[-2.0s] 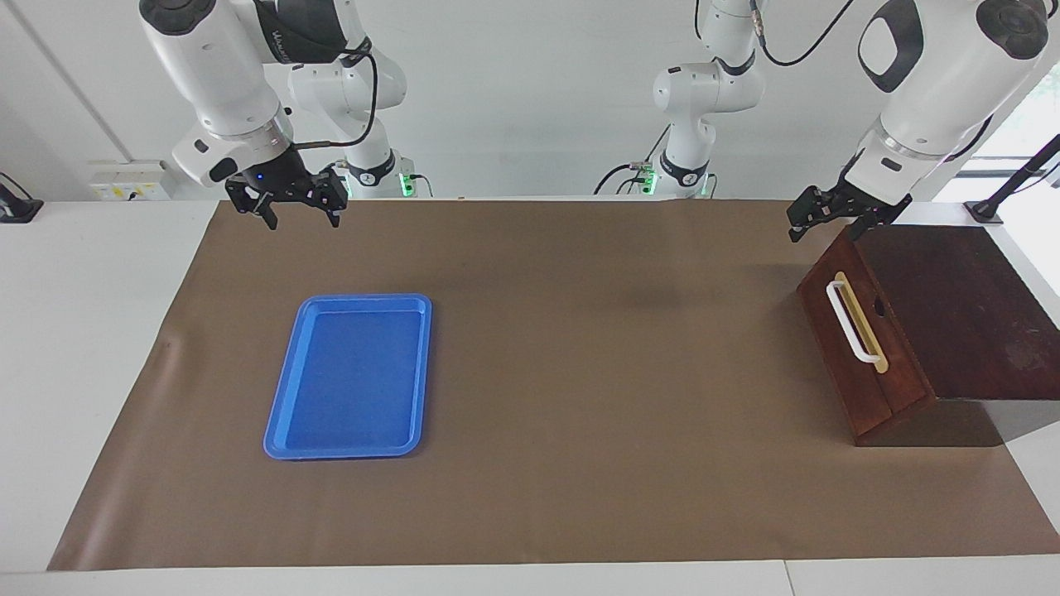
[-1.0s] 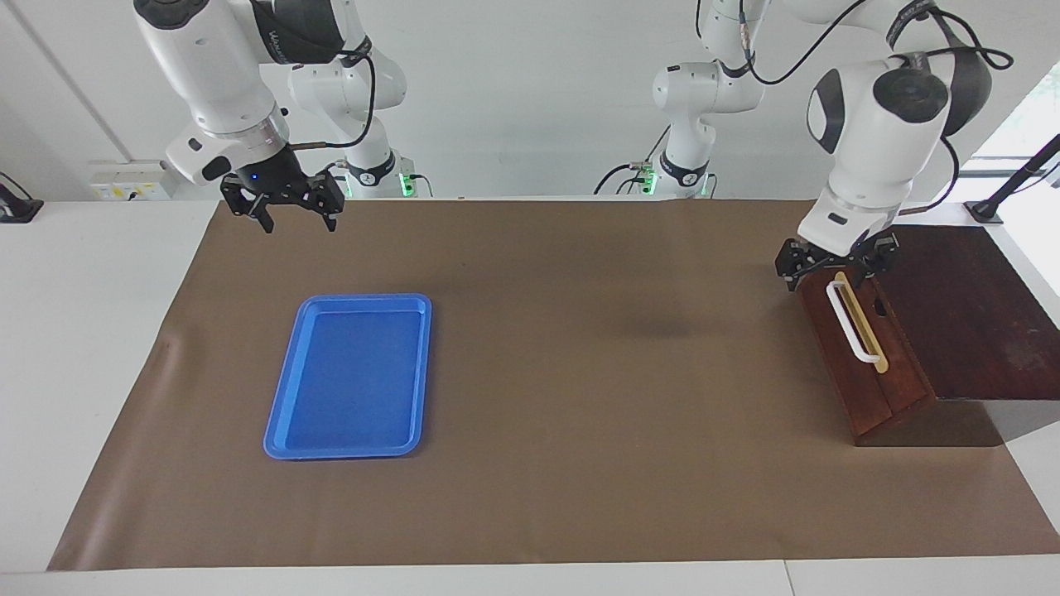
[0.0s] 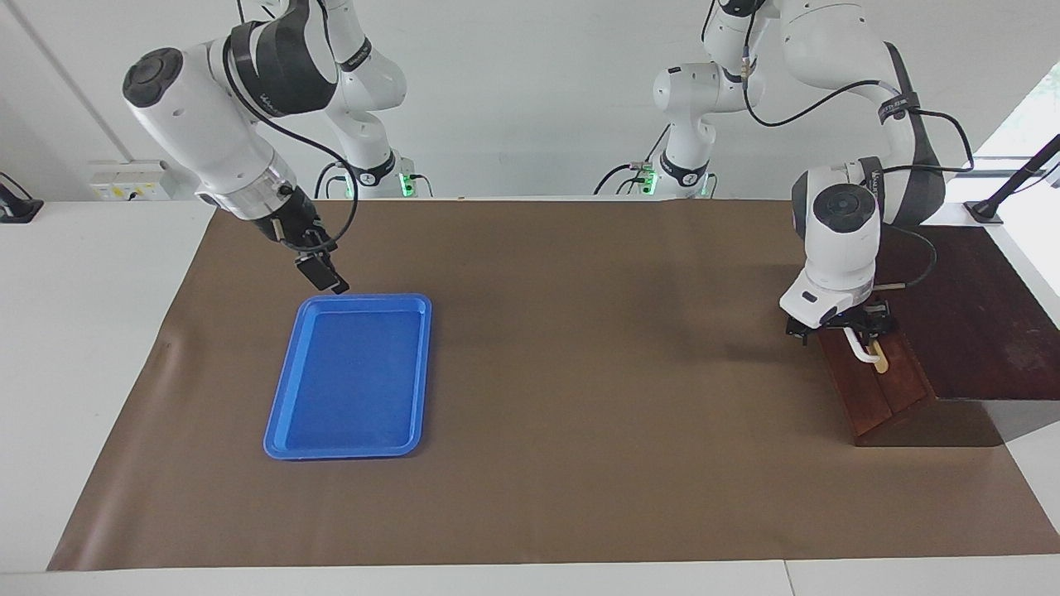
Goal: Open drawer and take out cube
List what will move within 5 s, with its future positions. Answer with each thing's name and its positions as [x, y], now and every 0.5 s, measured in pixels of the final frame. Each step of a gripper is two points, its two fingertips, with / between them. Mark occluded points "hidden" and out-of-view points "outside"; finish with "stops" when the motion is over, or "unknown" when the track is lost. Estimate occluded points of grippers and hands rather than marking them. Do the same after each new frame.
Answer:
wooden drawer with white handle: [924, 329] [892, 329] [852, 329] [837, 329] stops
yellow cube: hidden [874, 314] [835, 313] [821, 313] [818, 313] [818, 313] [818, 313] [818, 313] [818, 313] [820, 311] [825, 307]
robot's left gripper: [809, 341]/[865, 341] [771, 349]/[824, 343] [728, 350]/[779, 343] [711, 349]/[761, 342] [712, 346]/[761, 340] [722, 335]/[773, 325] [798, 322]/[837, 296] [859, 345]/[853, 302] [845, 331]/[830, 289] [835, 322]/[820, 282] [837, 319]/[827, 295]
robot's right gripper: [332, 251]/[343, 289] [398, 268]/[403, 310] [404, 269]/[415, 308] [412, 275]/[421, 312] [426, 278]/[436, 314] [426, 278]/[436, 315] [417, 275]/[426, 313] [423, 277]/[429, 318] [486, 299]/[495, 343] [516, 306]/[526, 350] [515, 308]/[524, 351]

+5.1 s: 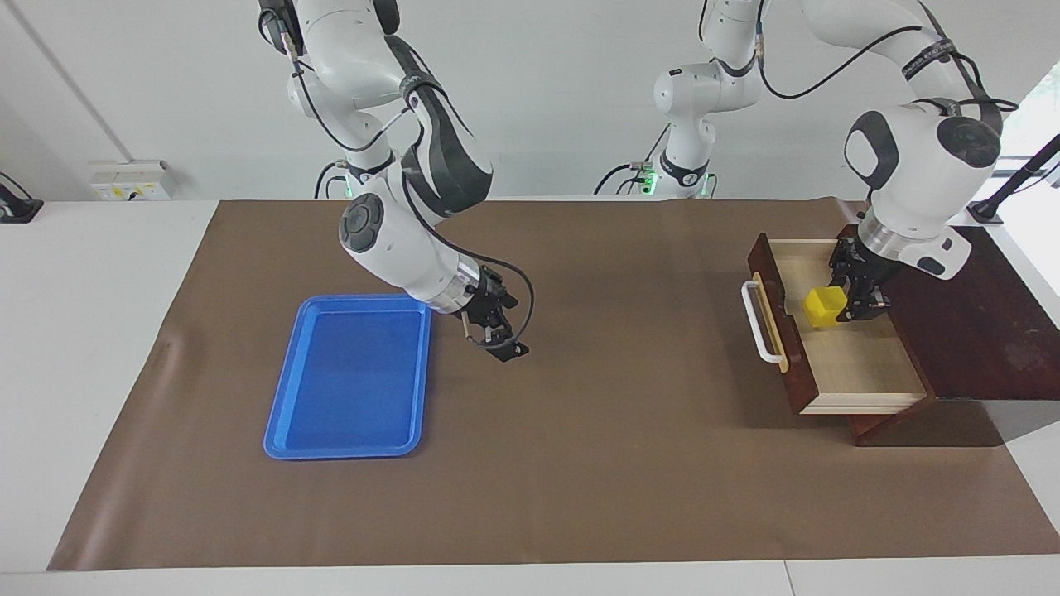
yellow cube: [826, 306] [788, 295] [663, 296] [624, 301] stops
robot's left gripper: [843, 318]/[833, 294] [811, 308]/[798, 281] [679, 308]/[668, 282] [641, 313]/[632, 288] stops
robot's right gripper: [514, 308]/[524, 352] [514, 310]/[523, 353] [513, 311]/[522, 355] [514, 311]/[523, 354] [549, 292]/[563, 333] [569, 279]/[585, 318] [581, 275]/[596, 315] [595, 281]/[610, 323] [600, 281]/[616, 322] [603, 293]/[613, 323] [604, 298]/[613, 322]

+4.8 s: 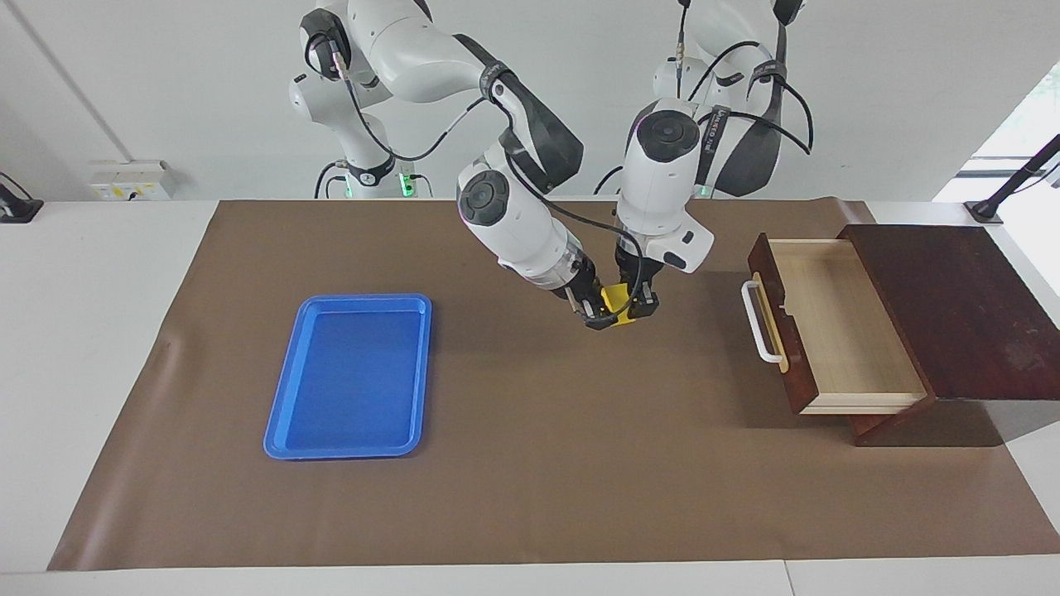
wooden drawer with white handle: [835, 329] [835, 329] [835, 329] [838, 329] [864, 329] [905, 329] [923, 329] stops
yellow cube: [619, 303] [619, 303] [619, 303] [553, 334] [432, 353] [358, 350] [349, 351] [354, 356] stops
robot's left gripper: [635, 315]/[627, 291] [637, 317]/[627, 289] [677, 329]/[662, 287] [755, 344]/[742, 301] [808, 342]/[796, 300] [857, 340]/[845, 299] [867, 338]/[854, 297] [860, 328]/[857, 288] [810, 287]/[832, 254] [779, 255]/[821, 237] [768, 237]/[816, 226]
robot's right gripper: [604, 298]/[613, 322] [604, 298]/[613, 322] [604, 298]/[613, 322] [562, 326]/[566, 352] [403, 350]/[402, 377] [345, 335]/[343, 359] [341, 345]/[338, 369] [350, 350]/[346, 373] [350, 340]/[343, 376] [340, 300]/[334, 342] [327, 225]/[347, 256]

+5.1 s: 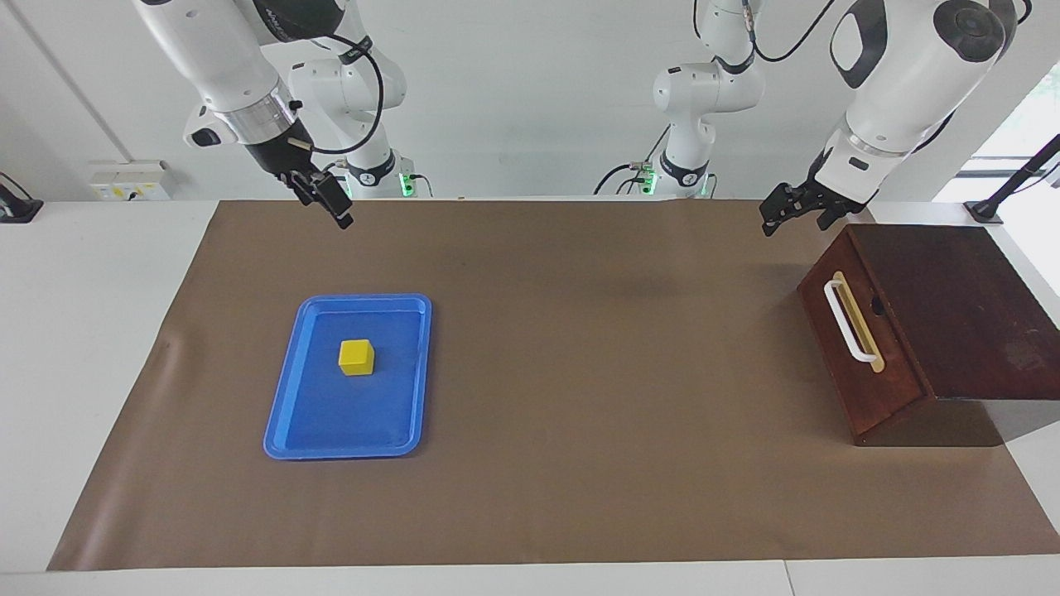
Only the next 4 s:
robot's right gripper: [321, 210]/[350, 236] [302, 202]/[341, 221] [302, 202]/[341, 221] [290, 205]/[334, 221] [275, 213]/[293, 248] [272, 216]/[300, 244] [254, 230]/[306, 239] [259, 235]/[314, 239] [248, 235]/[305, 241]

